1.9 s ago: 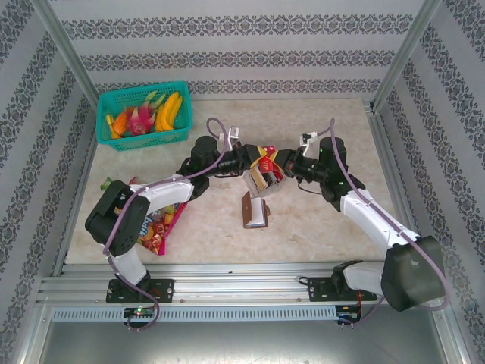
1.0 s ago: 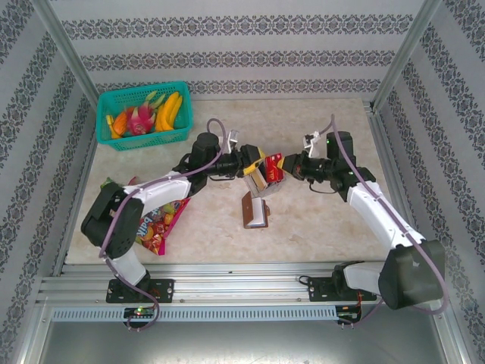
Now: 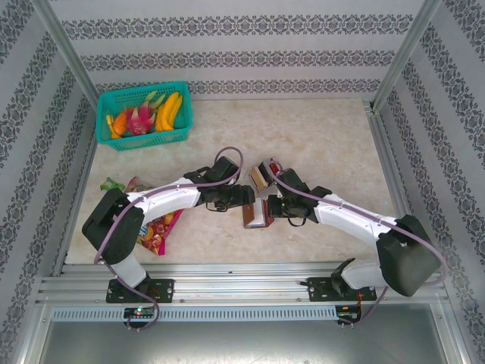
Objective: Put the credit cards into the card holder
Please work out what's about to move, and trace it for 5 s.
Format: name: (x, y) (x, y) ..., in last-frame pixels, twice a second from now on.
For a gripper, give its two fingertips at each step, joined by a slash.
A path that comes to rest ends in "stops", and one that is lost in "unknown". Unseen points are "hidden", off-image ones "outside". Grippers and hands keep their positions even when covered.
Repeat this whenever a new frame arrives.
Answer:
red credit card: (269, 212) (262, 210) (255, 208) (249, 206) (244, 206) (249, 208) (260, 210) (258, 210) (256, 210) (255, 209) (248, 207)
brown leather card holder: (255, 212) (255, 212) (255, 212) (255, 212) (249, 213) (245, 214) stops
robot's left gripper: (234, 204)/(252, 201) (239, 206)/(248, 204) (233, 204)/(241, 203) (227, 202)/(243, 198) (226, 206)/(238, 201) (228, 208)/(230, 207) stops
robot's right gripper: (271, 208)/(271, 208) (266, 208)/(267, 208) (257, 204)/(258, 204) (249, 202)/(250, 202) (245, 203)/(246, 203) (251, 205)/(252, 205) (262, 206)/(263, 206) (259, 206)/(260, 206) (264, 203)/(265, 203) (259, 205)/(260, 205) (250, 204)/(250, 204)

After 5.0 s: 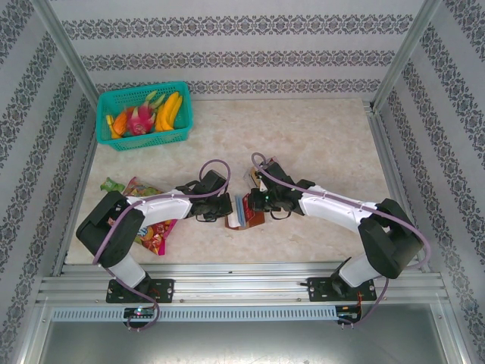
red credit card: (248, 207) (256, 204) (259, 204) (258, 208) (245, 210) (237, 212) (239, 211) (243, 211) (239, 213) (237, 214) (234, 215)
robot's left gripper: (228, 211)/(229, 211) (225, 213)/(226, 212) (225, 212)/(226, 212) (226, 213)/(226, 212) (226, 213)/(228, 212) (211, 209)/(226, 204) (214, 216)/(221, 213) stops
robot's right gripper: (250, 204)/(251, 204) (254, 202)/(255, 202) (263, 197)/(264, 197) (257, 204)/(258, 205) (243, 207)/(244, 207) (239, 209)/(240, 209) (241, 208)/(242, 208) (247, 210)/(248, 210) (243, 211)/(244, 211) (237, 212)/(239, 213) (242, 214)/(247, 216)

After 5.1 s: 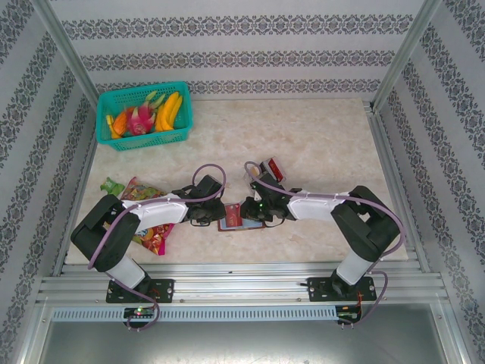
robot's left gripper: (218, 215)/(222, 214) (218, 215)/(222, 214) (218, 215)/(222, 213) (218, 215)/(222, 213) (218, 215)/(222, 213) (218, 215)/(222, 213) (218, 215)/(222, 213) (217, 215)/(223, 213) (215, 214)/(223, 212) (216, 193)/(230, 190) (236, 180)/(247, 175)
robot's right gripper: (242, 215)/(245, 215) (235, 214)/(237, 215) (244, 210)/(248, 210) (235, 209)/(240, 209) (235, 213)/(239, 213) (236, 212)/(241, 213) (239, 213)/(244, 213) (234, 214)/(239, 215) (233, 207)/(238, 208) (268, 176)/(276, 176) (265, 173)/(270, 172)

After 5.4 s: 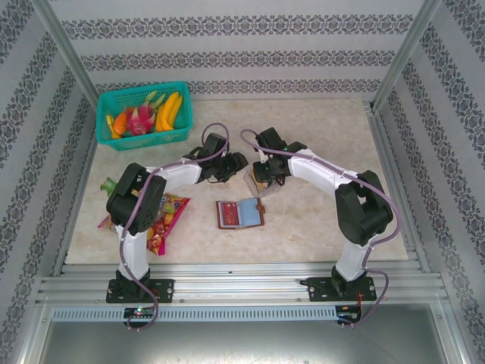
gold credit card with black stripe: (260, 179) (260, 179) (259, 178) (259, 178) (259, 177) (258, 177) (258, 174) (266, 165) (256, 159) (254, 162) (247, 171)
robot's left gripper: (235, 173)/(246, 165) (242, 174)/(249, 167) (243, 175)/(249, 170) (243, 175)/(249, 170) (243, 175)/(249, 169) (238, 178)/(245, 172) (236, 172)/(243, 166) (232, 168)/(243, 161) (247, 164)/(251, 158) (249, 162)/(249, 162) (245, 169)/(245, 169)
robot's right gripper: (259, 176)/(265, 175) (256, 178)/(263, 175) (257, 178)/(265, 174) (258, 177)/(264, 174) (260, 175)/(262, 173) (260, 174)/(262, 173) (261, 174)/(262, 173) (269, 163)/(270, 163) (262, 158)/(262, 158) (260, 160)/(261, 162) (264, 163)/(268, 168)

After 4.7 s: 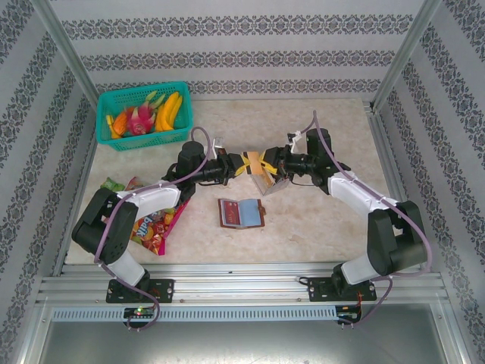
red credit card: (231, 213) (231, 213) (235, 213) (237, 213) (238, 212) stops
gold credit card with black stripe: (253, 163) (243, 177) (241, 205) (239, 212) (240, 211) (241, 210) (242, 208) (247, 205) (250, 206) (252, 208) (248, 208)
robot's left gripper: (248, 163)/(249, 162) (240, 177)/(240, 177) (239, 209)/(239, 209) (236, 213)/(236, 213) (237, 212)/(238, 212) (239, 209)/(239, 209) (240, 209)/(240, 209) (244, 205)/(245, 205) (243, 209)/(243, 209) (250, 207)/(250, 207) (245, 207)/(245, 207)
robot's right gripper: (259, 159)/(262, 164) (263, 180)/(266, 182) (247, 212)/(249, 213) (251, 212)/(253, 212) (264, 206)/(268, 207) (268, 208)/(271, 208) stops

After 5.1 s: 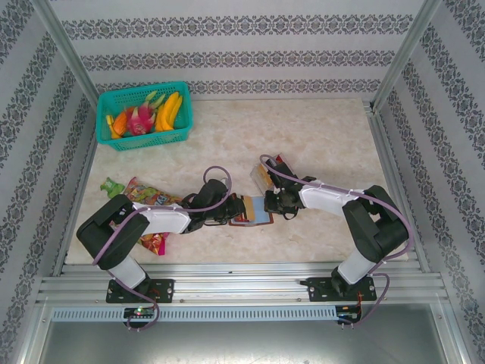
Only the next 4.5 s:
gold credit card with black stripe: (247, 208) (247, 207) (248, 208) (250, 210) (250, 211) (252, 209) (255, 207) stops
robot's left gripper: (245, 207)/(245, 207) (242, 209)/(242, 208) (246, 207)/(247, 206) (249, 211)/(249, 211) (244, 212)/(244, 212) (249, 210)/(250, 209) (249, 209)/(253, 207) (245, 210)/(251, 206) (245, 206)/(252, 203) (249, 204)/(255, 201)

